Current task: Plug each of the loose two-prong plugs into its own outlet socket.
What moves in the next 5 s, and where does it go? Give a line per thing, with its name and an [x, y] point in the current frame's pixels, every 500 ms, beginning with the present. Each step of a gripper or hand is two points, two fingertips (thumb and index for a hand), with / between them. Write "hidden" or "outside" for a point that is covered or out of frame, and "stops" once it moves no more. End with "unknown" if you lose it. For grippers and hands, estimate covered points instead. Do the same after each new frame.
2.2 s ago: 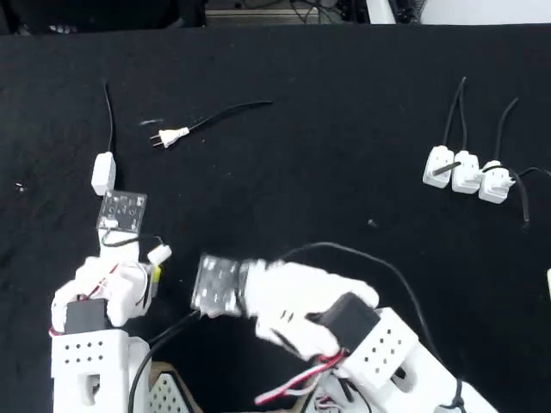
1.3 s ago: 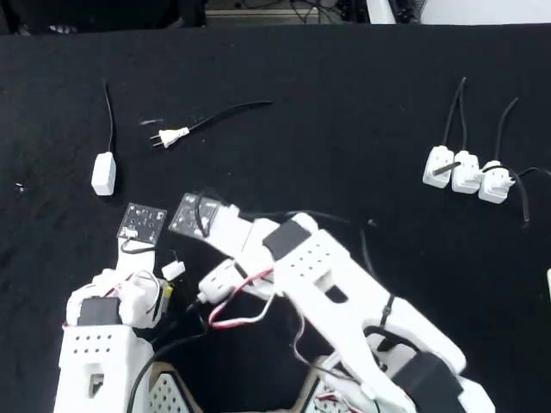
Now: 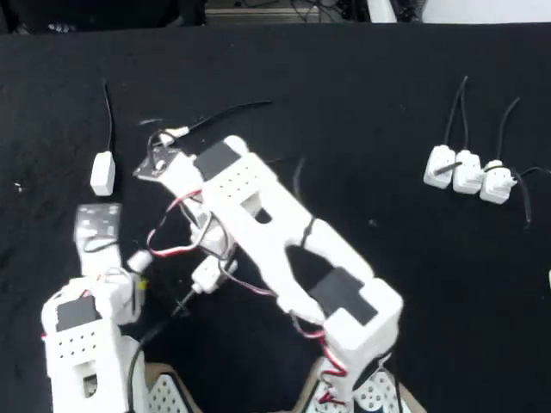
left gripper: [114, 275]/[129, 274] [96, 271]/[112, 267] [107, 263]/[123, 261] [107, 265]/[122, 262] [98, 273]/[114, 270] [91, 280]/[107, 275] stops

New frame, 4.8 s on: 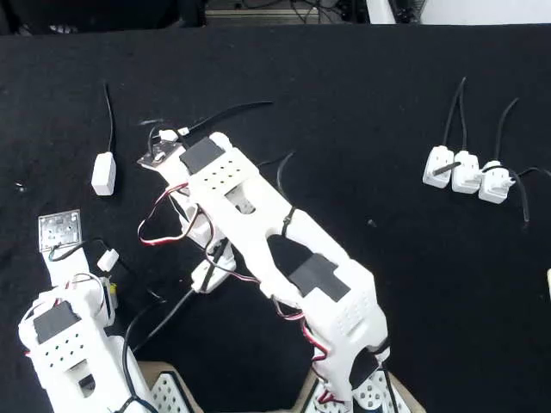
left gripper: [90, 281]/[105, 276] [89, 281]/[104, 276] [89, 281]/[104, 276] [84, 283]/[99, 278] [72, 290]/[85, 284] [58, 298]/[70, 289] [47, 305]/[59, 294] [54, 299]/[66, 290] [90, 274]/[105, 269] [97, 268]/[113, 265] [97, 268]/[113, 265]
right gripper: [225, 256]/[213, 267] [221, 256]/[209, 267] [215, 254]/[206, 267] [208, 224]/[203, 241] [205, 232]/[204, 249] [203, 250]/[206, 266] [207, 258]/[211, 274] [249, 221]/[243, 234] [340, 172]/[325, 175] [381, 160]/[364, 160] [410, 158]/[393, 156]

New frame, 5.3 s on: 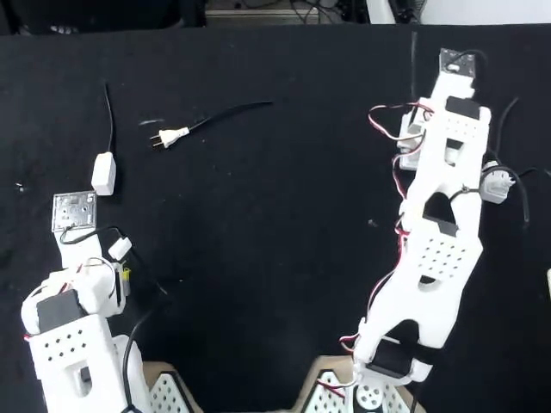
white outlet socket with black cord: [411, 157] hidden hidden hidden hidden [391, 146] stops
white outlet socket with black cord: [104, 173] [104, 173] [104, 173] [104, 173] [104, 173] [104, 173] [103, 173] [102, 174] hidden [121, 255] [159, 277]
left gripper: [97, 268]/[113, 265] [97, 268]/[113, 265] [97, 268]/[113, 265] [97, 253]/[112, 250] [91, 228]/[110, 224] [78, 185]/[104, 181] [81, 173]/[108, 169] [82, 177]/[104, 173] [78, 200]/[97, 197] [108, 245]/[132, 245] [143, 253]/[170, 257]
right gripper: [427, 157]/[410, 153] [420, 140]/[399, 136] [393, 103]/[366, 103] [351, 102]/[321, 106] [320, 124]/[290, 133] [307, 181]/[280, 193] [301, 204]/[275, 217] [301, 204]/[275, 217] [302, 205]/[277, 218] [310, 213]/[282, 226] [321, 225]/[291, 237]

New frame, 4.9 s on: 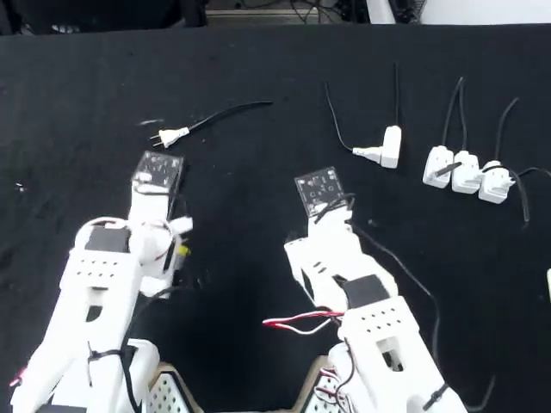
white outlet socket with black cord: [158, 276] [171, 277] [191, 276] [213, 272] [216, 267] [232, 240] stops
white two-prong plug with black cord: [172, 136] [172, 136] [172, 136] [172, 136] [172, 136] [172, 136] [172, 136] [172, 136] [175, 149] [180, 172] [184, 189]
left gripper: [148, 263]/[172, 268] [143, 253]/[170, 258] [156, 268]/[179, 274] [182, 271]/[199, 281] [180, 266]/[195, 274] [201, 249]/[215, 257] [146, 178]/[167, 182] [137, 139]/[169, 139] [148, 145]/[179, 146] [160, 162]/[185, 171] [171, 177]/[188, 192]
right gripper: [321, 225]/[291, 237] [321, 225]/[291, 237] [321, 225]/[291, 237] [323, 225]/[292, 236] [329, 223]/[299, 233] [351, 222]/[319, 226] stops
hand on the left: outside outside outside outside outside outside [100, 411]/[108, 408] [112, 402]/[117, 381] outside outside outside

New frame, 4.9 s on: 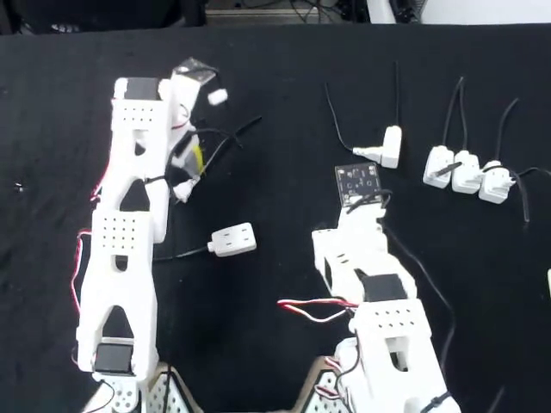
white two-prong plug with black cord: [184, 189] [183, 188] hidden hidden [272, 327] [272, 327] hidden hidden hidden hidden [199, 244]
left gripper: [170, 176]/[189, 191] [173, 179]/[187, 193] [171, 186]/[184, 199] [178, 204]/[193, 217] [192, 229]/[211, 242] [122, 257]/[153, 270] [74, 280]/[109, 286] [63, 287]/[98, 292] [84, 271]/[121, 275] [111, 250]/[152, 252] [135, 235]/[178, 236]
right gripper: [351, 222]/[319, 226] [351, 222]/[319, 226] [359, 220]/[327, 224] [361, 230]/[331, 239] [356, 250]/[331, 266] [307, 296]/[297, 321] [281, 315]/[287, 334] [273, 315]/[279, 331] [254, 292]/[255, 307] [231, 264]/[227, 279] [212, 242]/[205, 256]

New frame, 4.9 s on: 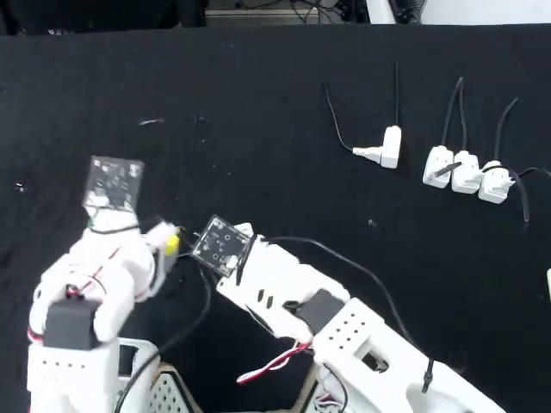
white two-prong plug with black cord: [200, 244] [198, 245] [196, 246] [194, 242] [195, 240] hidden [268, 290] [272, 288] hidden hidden hidden
left gripper: [133, 234]/[176, 234] [142, 240]/[182, 243] [148, 246]/[187, 250] [149, 247]/[187, 250] [116, 250]/[148, 247] [85, 256]/[113, 249] [95, 258]/[122, 253] [99, 256]/[127, 252] [100, 256]/[128, 252] [100, 253]/[130, 248] [100, 250]/[132, 244]
right gripper: [213, 242]/[205, 256] [211, 243]/[203, 257] [209, 243]/[201, 257] [209, 241]/[200, 255] [210, 239]/[202, 253] [234, 237]/[226, 252] [269, 267]/[260, 289] [294, 274]/[282, 297] [269, 277]/[259, 297] [253, 264]/[243, 282] [236, 251]/[228, 266]

